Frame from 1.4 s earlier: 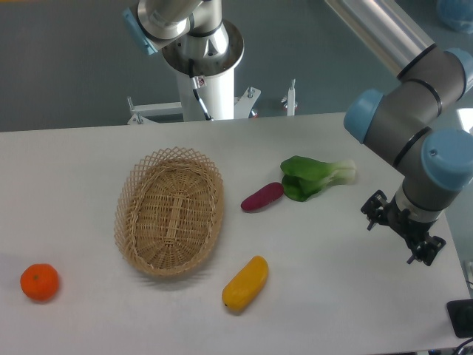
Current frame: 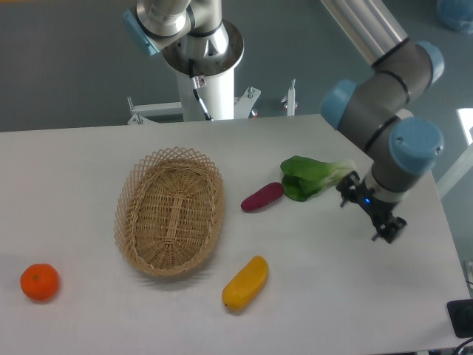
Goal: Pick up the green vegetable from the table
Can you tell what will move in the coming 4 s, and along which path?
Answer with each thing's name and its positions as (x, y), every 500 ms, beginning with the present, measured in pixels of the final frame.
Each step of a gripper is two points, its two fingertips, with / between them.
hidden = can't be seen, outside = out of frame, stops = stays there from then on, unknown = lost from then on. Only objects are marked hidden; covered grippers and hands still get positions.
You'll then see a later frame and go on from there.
green leafy bok choy: (314, 177) (314, 177) (314, 177) (315, 178) (316, 182) (325, 188) (333, 194) (341, 223) (350, 248)
gripper: (374, 237)/(345, 207) (346, 208)/(326, 175) (334, 191)/(318, 159) (336, 190)/(320, 160) (336, 191)/(322, 166) (345, 188)/(337, 174) (354, 191)/(344, 178) (364, 217)/(351, 205) (374, 237)/(359, 224)

